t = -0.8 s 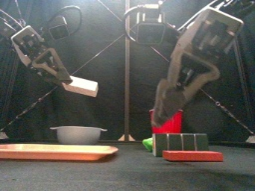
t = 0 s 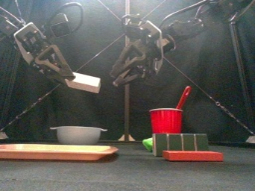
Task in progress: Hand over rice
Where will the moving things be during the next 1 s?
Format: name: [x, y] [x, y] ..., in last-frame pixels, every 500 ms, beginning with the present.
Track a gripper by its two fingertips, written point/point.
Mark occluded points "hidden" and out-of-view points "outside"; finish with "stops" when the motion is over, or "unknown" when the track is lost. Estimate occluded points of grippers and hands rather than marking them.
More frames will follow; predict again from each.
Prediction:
right gripper: [112, 75]/[115, 84] [94, 71]/[100, 86] [86, 78]/[95, 92]

